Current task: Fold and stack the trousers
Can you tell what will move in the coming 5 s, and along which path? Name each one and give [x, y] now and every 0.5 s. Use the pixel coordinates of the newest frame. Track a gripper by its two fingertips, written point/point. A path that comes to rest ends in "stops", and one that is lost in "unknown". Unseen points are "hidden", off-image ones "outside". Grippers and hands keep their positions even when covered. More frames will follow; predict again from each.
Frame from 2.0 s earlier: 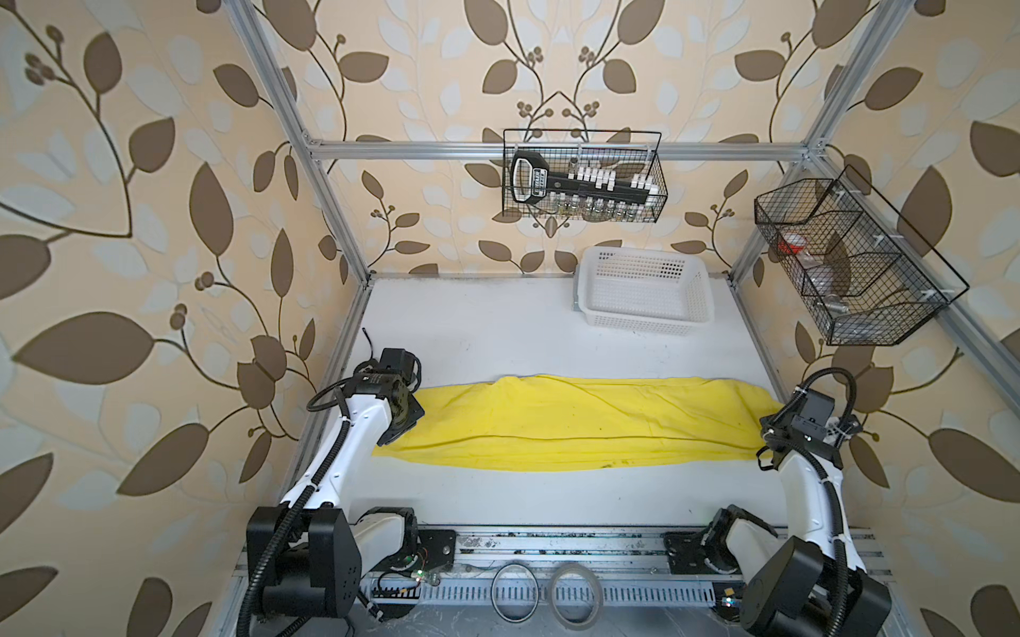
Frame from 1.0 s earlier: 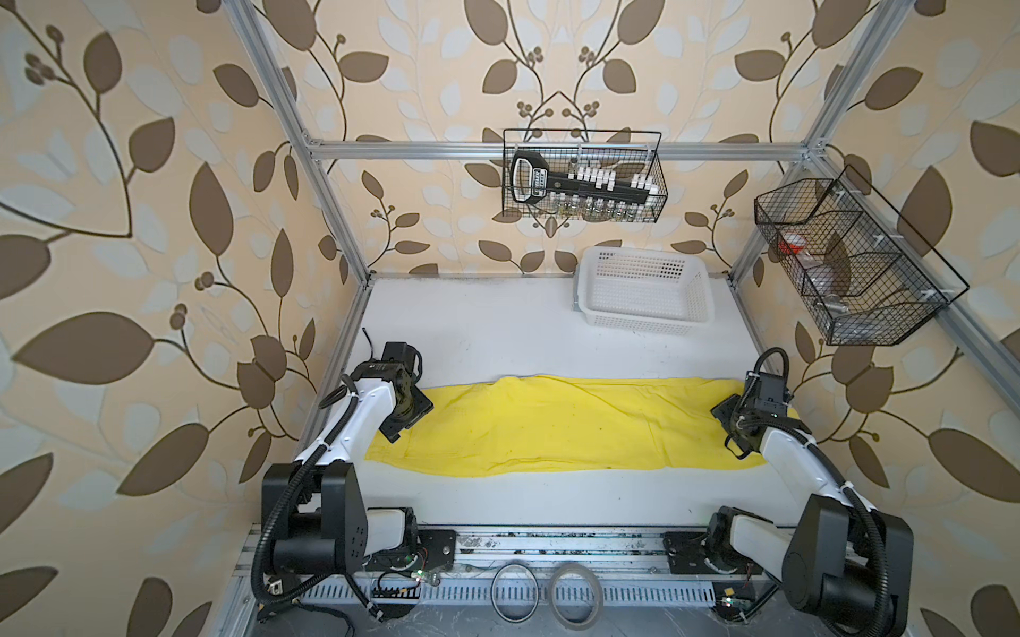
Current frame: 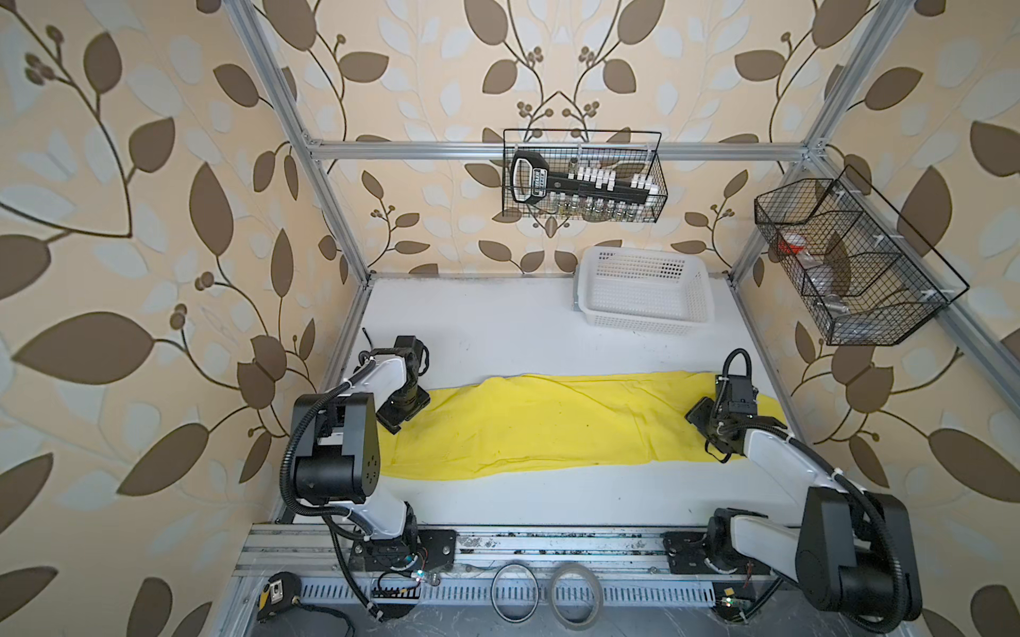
robot's left gripper: [392, 430]/[412, 412] [427, 402]/[456, 386] [472, 408]/[501, 396] [467, 420]/[493, 409] [457, 419]/[482, 407] [457, 419]/[482, 408] [458, 419]/[485, 407] [451, 417]/[481, 406] [451, 405]/[485, 394] [443, 399]/[476, 385] [428, 395]/[462, 380]
robot's right gripper: [692, 414]/[712, 432] [731, 400]/[753, 418] [732, 385]/[756, 394] [730, 388]/[748, 396] [746, 384]/[748, 385] [750, 380]/[752, 381] [745, 367]/[753, 369] [747, 374]/[776, 382] [741, 388]/[768, 399] [748, 389]/[750, 390] [720, 372]/[722, 373]

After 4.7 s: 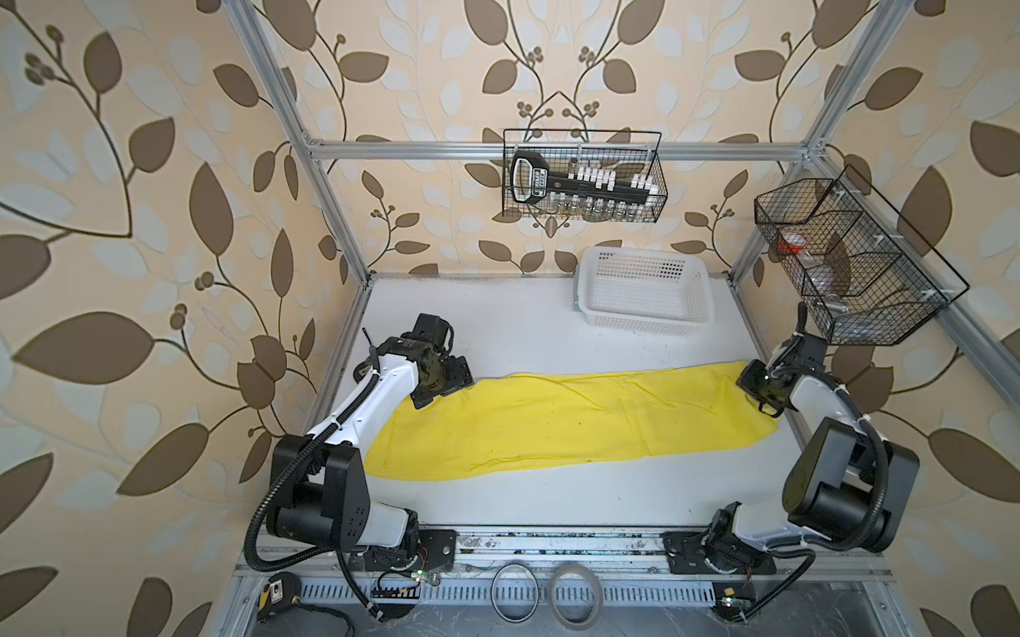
yellow trousers: [563, 419] [546, 420] [529, 420] [520, 421] [511, 423] [502, 424] stops
robot's left gripper: [434, 397]/[467, 382] [428, 395]/[461, 380] [424, 396]/[458, 381] [422, 405]/[456, 390] [422, 409]/[456, 394] [420, 411]/[454, 395] [428, 411]/[461, 395] [478, 439]/[507, 430] [504, 446]/[522, 440] [504, 454]/[509, 452] [498, 455]/[509, 453]
robot's right gripper: [744, 383]/[745, 384] [703, 362]/[704, 363] [627, 375]/[629, 376] [574, 387]/[575, 388] [550, 383]/[552, 384] [511, 391]/[525, 396] [529, 387]/[546, 393] [528, 408]/[546, 414] [511, 397]/[524, 402] [497, 374]/[509, 380] [568, 356]/[584, 361]

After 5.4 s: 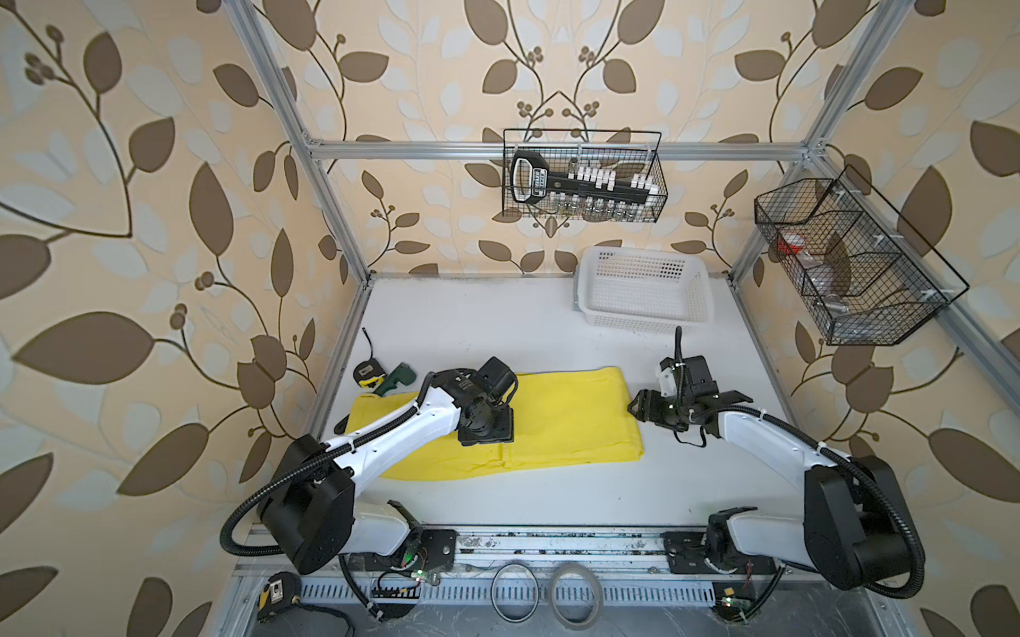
yellow trousers: [499, 424] [512, 420] [524, 416] [588, 400] [569, 399] [538, 406] [520, 414] [509, 416] stops
robot's left gripper: [483, 437]/[509, 435] [448, 417]/[479, 411] [436, 411]/[469, 404] [425, 419]/[458, 410] [452, 435]/[471, 427] [462, 439]/[472, 433] [465, 441]/[469, 438] [456, 445]/[462, 441] [446, 432]/[453, 429] [433, 426]/[443, 420] [412, 422]/[435, 411]
robot's right gripper: [628, 409]/[651, 416] [614, 421]/[620, 422] [644, 399]/[644, 399] [693, 357]/[694, 357] [608, 362]/[609, 362] [527, 386]/[528, 386] [494, 395]/[495, 395] [480, 403]/[481, 403] [474, 405]/[474, 405] [468, 409]/[472, 410] [454, 401]/[466, 403]

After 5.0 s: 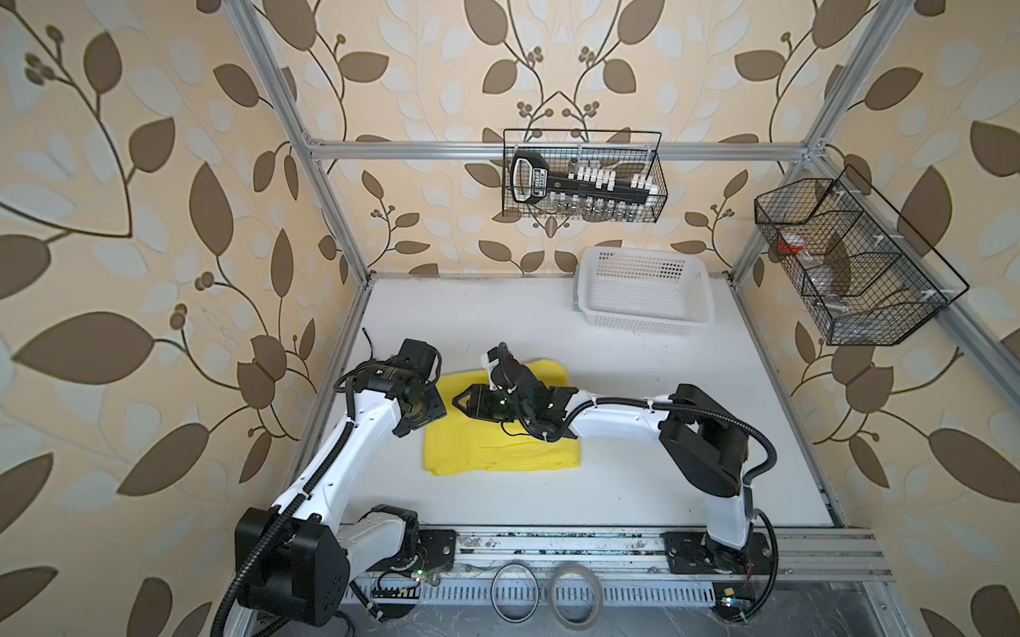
yellow trousers: [502, 419] [502, 419] [502, 419] [502, 419] [503, 419] [506, 401] [507, 366] [504, 345] [500, 325] [500, 314] [499, 304]
robot's left gripper: [412, 422]/[435, 411] [421, 420]/[445, 409] [425, 414]/[447, 403] [430, 402]/[448, 394] [464, 413]/[488, 406] [483, 410]/[508, 406] [482, 352]/[505, 348] [474, 321]/[498, 320] [469, 350]/[491, 347] [478, 345]/[495, 341] [457, 346]/[490, 345]
robot's right gripper: [454, 401]/[466, 403] [525, 386]/[538, 388] [548, 455]/[558, 454] [558, 441]/[568, 441] [547, 402]/[562, 401] [584, 381]/[604, 380] [612, 380]/[634, 381] [617, 380]/[640, 381] [616, 381]/[641, 382] [621, 381]/[645, 381] [632, 363]/[663, 365]

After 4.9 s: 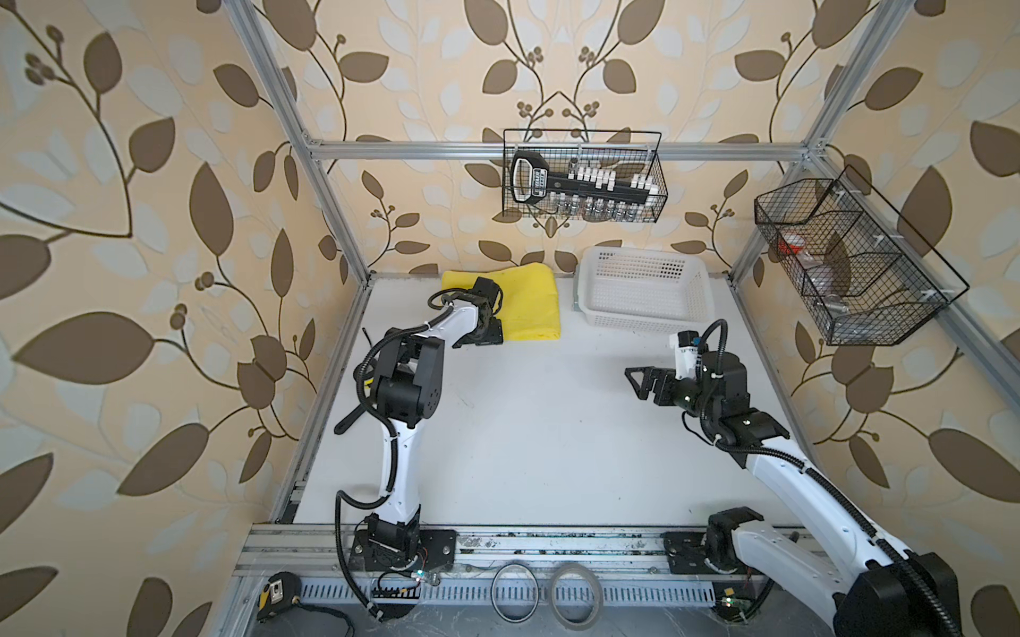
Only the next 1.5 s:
robot's left gripper: [464, 341]/[494, 339] [419, 360]/[458, 359] [408, 372]/[445, 370] [403, 373]/[440, 369]
robot's right gripper: [626, 372]/[657, 373] [675, 358]/[711, 365] [654, 376]/[691, 373] [660, 369]/[699, 368]

